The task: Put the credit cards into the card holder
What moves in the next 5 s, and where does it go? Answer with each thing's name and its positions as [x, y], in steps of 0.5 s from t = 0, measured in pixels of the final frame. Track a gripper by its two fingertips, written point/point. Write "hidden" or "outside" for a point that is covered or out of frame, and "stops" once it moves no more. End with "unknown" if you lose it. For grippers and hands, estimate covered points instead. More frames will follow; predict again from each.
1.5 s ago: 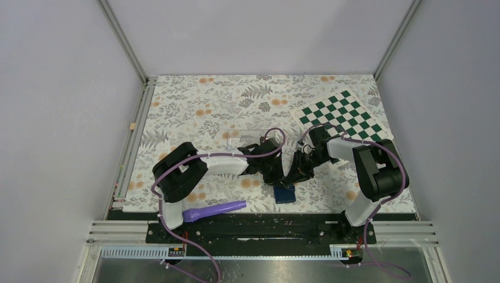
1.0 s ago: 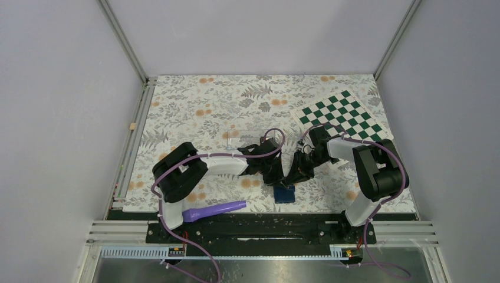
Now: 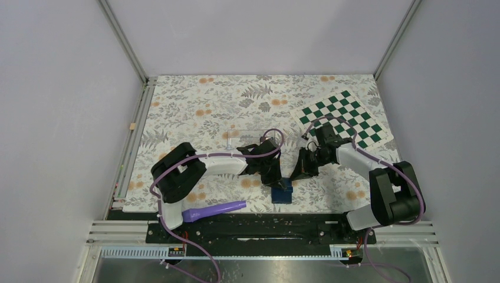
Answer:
robot's right gripper: [290, 179]/[290, 179] [289, 193]/[289, 193] [288, 188]/[288, 188] [288, 189]/[288, 189] [286, 189]/[286, 189] [286, 189]/[286, 189] [286, 190]/[286, 190] [286, 193]/[286, 193] stops

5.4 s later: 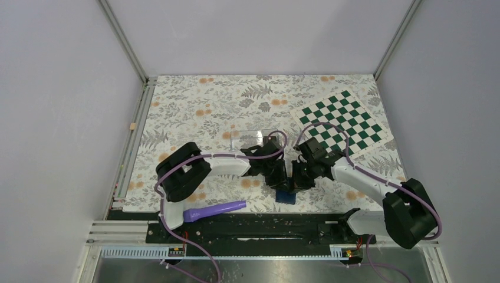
robot's left gripper: [287, 190]/[290, 189] [282, 188]/[287, 187] [282, 187]/[285, 187] [282, 188]/[284, 187] [283, 187]/[283, 187] [282, 187]/[283, 187] [282, 188]/[282, 188] [282, 189]/[282, 189] [284, 188]/[285, 188] [283, 188]/[286, 187] [277, 184]/[284, 183]

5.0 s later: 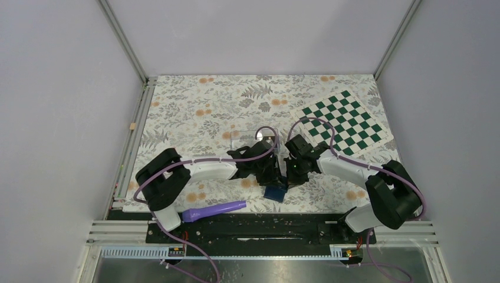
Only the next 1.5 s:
robot's left gripper: [277, 184]/[284, 183] [262, 175]/[276, 171] [192, 145]/[211, 139] [168, 147]/[190, 143]
robot's right gripper: [287, 187]/[287, 187] [283, 181]/[293, 181] [313, 155]/[334, 159] [331, 150]/[353, 153]

